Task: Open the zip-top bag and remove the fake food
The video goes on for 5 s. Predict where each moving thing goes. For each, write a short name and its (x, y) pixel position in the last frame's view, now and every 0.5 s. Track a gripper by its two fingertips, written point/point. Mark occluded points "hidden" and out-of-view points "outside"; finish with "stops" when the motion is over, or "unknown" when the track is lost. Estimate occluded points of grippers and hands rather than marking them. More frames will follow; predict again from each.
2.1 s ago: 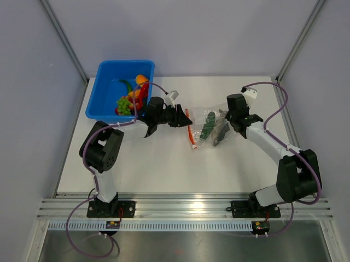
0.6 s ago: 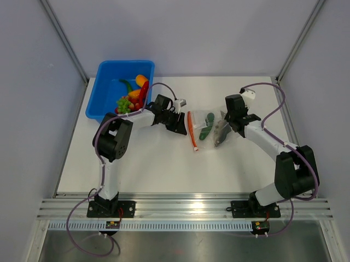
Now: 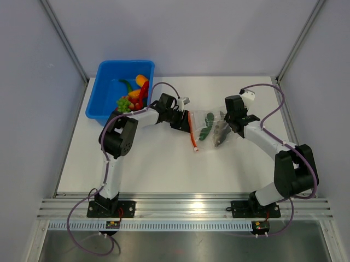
robot's left gripper: (187, 131)/(191, 132) (190, 129)/(195, 131) (192, 130)/(197, 132) (189, 130)/(196, 134) (191, 131)/(194, 134) (192, 131)/(198, 136) (193, 131)/(201, 137) (193, 132)/(198, 135) (195, 135)/(196, 136) (196, 134)/(196, 134) (197, 133)/(197, 133)
robot's right gripper: (232, 116)/(232, 116) (232, 117)/(232, 117) (230, 118)/(230, 118) (230, 118)/(230, 118) (230, 118)/(230, 118) (230, 118)/(230, 118) (230, 118)/(230, 118) (230, 118)/(230, 118) (230, 121)/(230, 121) (231, 124)/(231, 124) (227, 125)/(227, 125)

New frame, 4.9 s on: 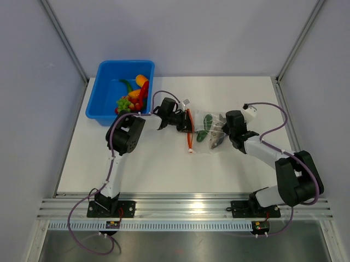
clear zip-top bag with orange zipper: (211, 132) (210, 130) (209, 130) (209, 129) (210, 128) (210, 128) (210, 128) (211, 127) stops
green toy cucumber: (205, 128) (205, 127) (203, 128) (203, 126) (202, 124) (198, 124) (192, 125) (185, 126) (174, 117) (154, 87) (127, 79)
robot's left gripper: (197, 132)/(197, 132) (196, 128)/(197, 127) (195, 131)/(199, 129) (195, 130)/(202, 131) (194, 127)/(202, 129) (195, 127)/(200, 130) (190, 126)/(195, 130) (178, 129)/(183, 134) (168, 122)/(173, 127) (143, 95)/(150, 98) (119, 88)/(126, 88)
robot's right gripper: (227, 125)/(227, 125) (227, 125)/(227, 125) (227, 125)/(227, 125) (226, 125)/(226, 125) (226, 125)/(226, 125) (225, 123)/(225, 123) (226, 121)/(226, 121) (229, 118)/(229, 118) (234, 117)/(234, 117) (232, 117)/(232, 117) (231, 118)/(231, 118)

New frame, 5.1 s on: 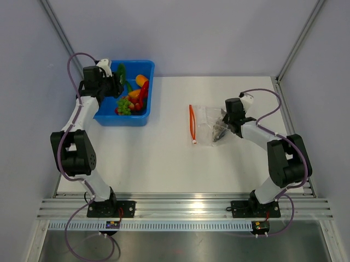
clear zip-top bag with orange zipper: (213, 126) (212, 127) (212, 127) (212, 127) (211, 128) (211, 128) (210, 129) (205, 130) (202, 130) (203, 128) (205, 127)
green toy cucumber: (120, 78) (119, 91) (115, 90) hidden hidden (113, 91) stops
grey toy fish: (220, 127) (219, 127) (220, 127) (220, 128) (220, 128) (219, 128) (218, 129) (214, 130) (210, 130) stops
robot's left gripper: (116, 89)/(123, 89) (111, 96)/(122, 93) (108, 95)/(123, 92) (146, 100)/(160, 103) (168, 117)/(175, 120) (179, 124)/(185, 125) (183, 126)/(188, 126) (187, 126)/(190, 126) (188, 128)/(192, 126) stops
robot's right gripper: (230, 118)/(230, 118) (227, 119)/(227, 119) (228, 120)/(228, 120) (229, 122)/(229, 122) (229, 121)/(229, 121) (228, 122)/(228, 122) (228, 122)/(228, 122) (223, 123)/(223, 123) (217, 123)/(217, 123) (217, 116)/(217, 116) (221, 115)/(221, 115)

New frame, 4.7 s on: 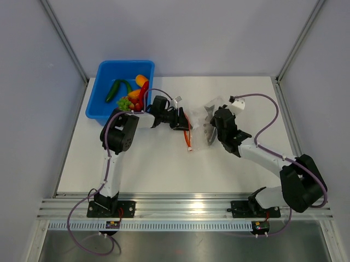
robot's left gripper: (189, 129)/(192, 128) (188, 128)/(191, 127) (186, 124)/(190, 123) (186, 128)/(191, 127) (192, 127)/(193, 126) (189, 124)/(189, 124) (185, 113)/(185, 113) (184, 113)/(184, 113) (184, 114)/(184, 114) (191, 122)/(191, 122) (190, 122)/(190, 122)
robot's right gripper: (217, 113)/(217, 113) (222, 117)/(222, 117) (222, 118)/(222, 118) (222, 118)/(222, 118) (220, 119)/(220, 119) (225, 118)/(225, 118) (231, 116)/(231, 116) (225, 110)/(225, 110) (230, 113)/(230, 113) (235, 120)/(238, 122) (228, 116)/(238, 120)

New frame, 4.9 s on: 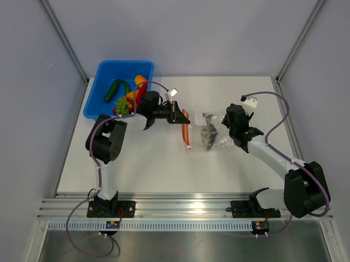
clear zip-top bag with orange zipper: (208, 129) (208, 129) (208, 130) (208, 130) (208, 130) (205, 129) (201, 127) stops
grey toy fish: (209, 133) (208, 133) (208, 133) (208, 133) (208, 133) (204, 131) (200, 129) stops
robot's left gripper: (190, 122)/(190, 122) (190, 121)/(190, 121) (190, 121)/(190, 121) (190, 122)/(190, 122) (189, 123)/(189, 123) (185, 119)/(185, 119) (182, 117)/(182, 117) stops
robot's right gripper: (228, 117)/(238, 121) (211, 113)/(227, 119) (206, 114)/(219, 125) (207, 116)/(219, 129) (210, 115)/(226, 123) (201, 108)/(219, 104) (202, 127)/(219, 120) (200, 134)/(214, 122) (203, 126)/(214, 114) (201, 125)/(206, 120) (203, 121)/(203, 121)

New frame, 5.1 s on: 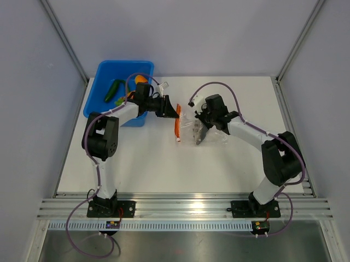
grey toy fish: (201, 128) (203, 129) (203, 129) (200, 128) (199, 129) (198, 130) (198, 130) (197, 130) (194, 130) stops
robot's left gripper: (176, 116)/(179, 116) (171, 112)/(173, 112) (182, 119)/(183, 119) (187, 129)/(192, 129) (190, 130)/(195, 129) (191, 130)/(196, 129) (191, 129)/(196, 128) (191, 128)/(197, 128) (192, 128)/(197, 128) (193, 128)/(196, 128) (191, 128)/(194, 128)
robot's right gripper: (203, 121)/(203, 121) (206, 122)/(206, 122) (206, 120)/(206, 120) (204, 120)/(204, 120) (200, 121)/(200, 121) (199, 123)/(199, 123) (206, 128)/(206, 128) (204, 130)/(204, 130) (200, 131)/(200, 131) (203, 131)/(203, 131) (208, 129)/(208, 129)

